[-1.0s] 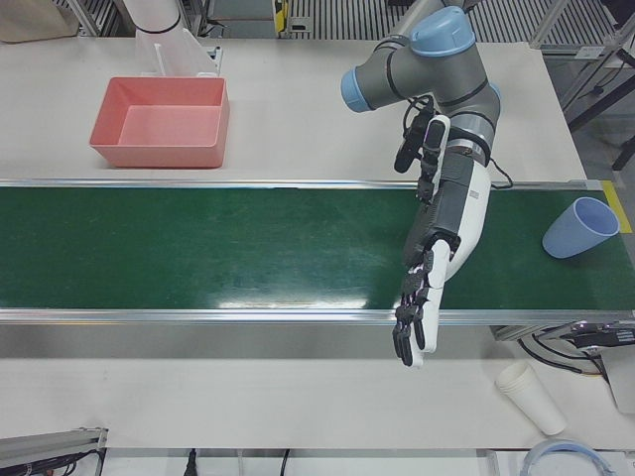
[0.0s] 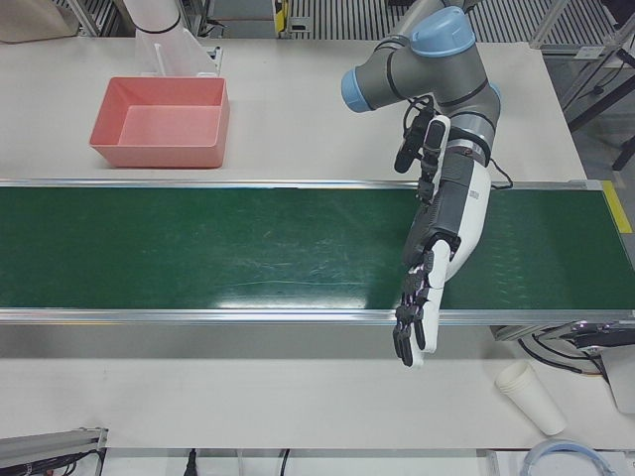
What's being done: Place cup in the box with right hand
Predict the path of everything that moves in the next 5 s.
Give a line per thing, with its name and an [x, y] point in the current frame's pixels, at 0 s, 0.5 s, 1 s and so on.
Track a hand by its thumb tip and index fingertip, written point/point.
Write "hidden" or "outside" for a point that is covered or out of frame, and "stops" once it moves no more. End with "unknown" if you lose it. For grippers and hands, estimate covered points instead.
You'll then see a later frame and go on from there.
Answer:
blue plastic cup: hidden [353, 229] [288, 228] [213, 228] [140, 227] [68, 227] hidden hidden hidden hidden hidden

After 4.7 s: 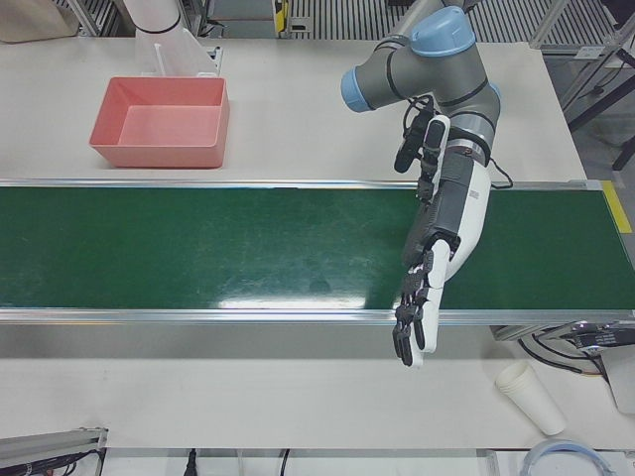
blue plastic cup: hidden hidden hidden hidden hidden hidden [52, 33] [73, 60] [102, 99] [125, 117] [141, 113]
left robot hand: outside outside outside outside outside outside [54, 17]/[79, 34] [61, 13]/[83, 37] [71, 7]/[89, 43] [76, 4]/[92, 46] outside

